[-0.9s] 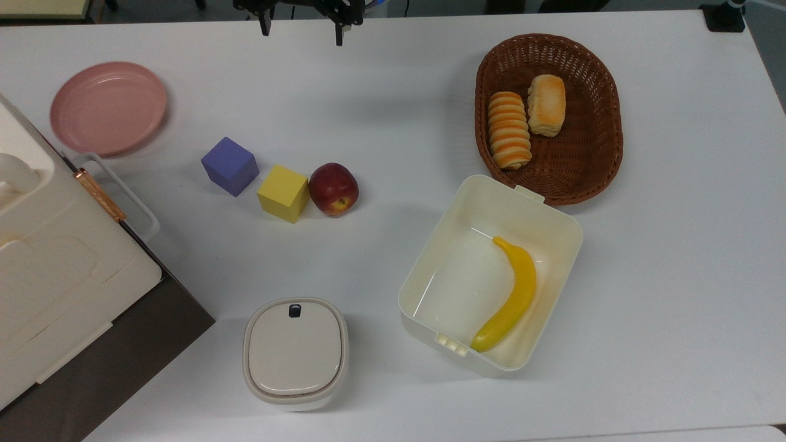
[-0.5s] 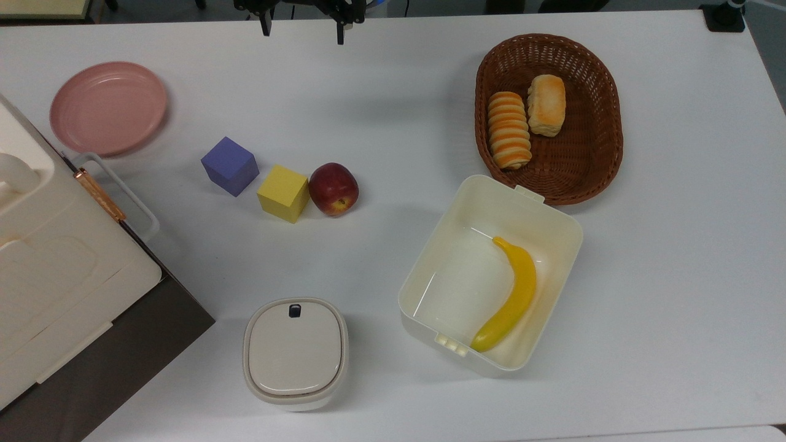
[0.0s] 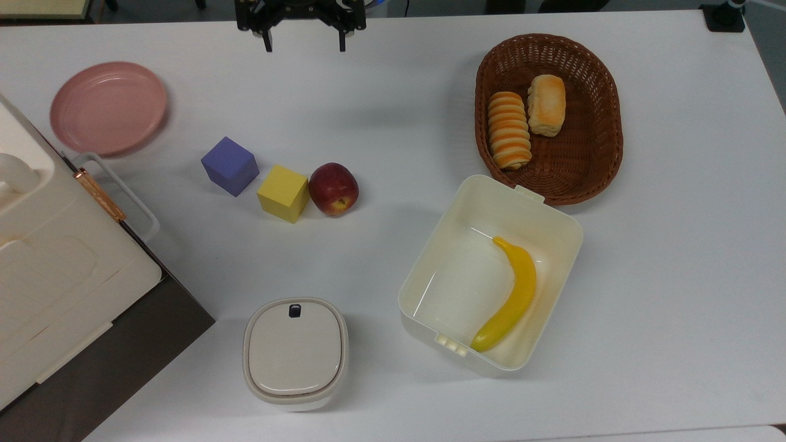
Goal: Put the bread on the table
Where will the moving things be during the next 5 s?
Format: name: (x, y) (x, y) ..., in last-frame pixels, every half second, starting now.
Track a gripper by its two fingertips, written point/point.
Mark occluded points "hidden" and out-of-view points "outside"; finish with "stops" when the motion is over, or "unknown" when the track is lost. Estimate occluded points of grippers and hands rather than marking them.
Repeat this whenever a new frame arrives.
red apple: (333, 189) (333, 189) (333, 189) (335, 189) (346, 190) (363, 188) (376, 179) stops
short golden bread roll: (547, 104) (547, 104) (547, 104) (547, 104) (547, 104) (547, 104) (547, 104) (547, 104) (547, 105) (545, 107) (525, 99)
gripper: (273, 46)/(339, 46) (294, 85)/(354, 81) (303, 136)/(358, 131) (311, 172)/(364, 169) (317, 179)/(369, 175) (330, 178)/(382, 174) (424, 142)/(477, 137) (505, 106)/(555, 99) (526, 101)/(571, 94) (532, 106)/(560, 102) (516, 92)/(532, 90)

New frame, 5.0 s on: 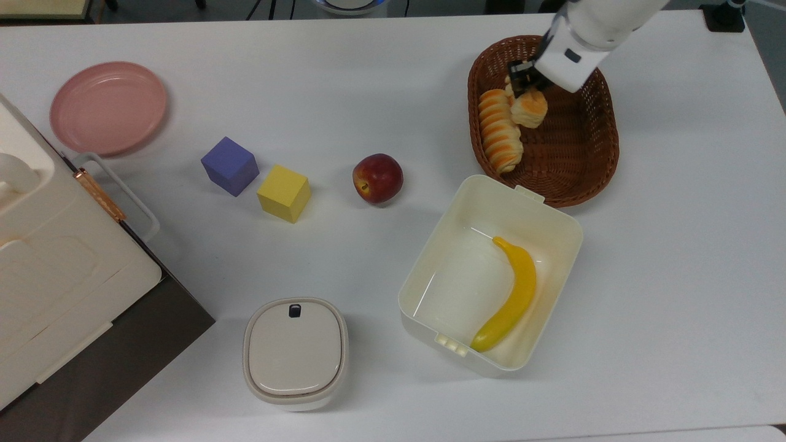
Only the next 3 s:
short golden bread roll: (527, 98) (444, 118) (446, 118) (398, 123) (312, 146) (337, 119) (346, 119)
long ridged bread: (500, 130) (470, 141) (491, 135) stops
brown wicker basket: (543, 122) (519, 125) (511, 126) stops
gripper: (518, 93)/(534, 90) (424, 112)/(444, 108) (435, 109)/(454, 105) (395, 114)/(416, 110) (280, 119)/(321, 112) (222, 97)/(286, 94) (225, 55)/(294, 54)

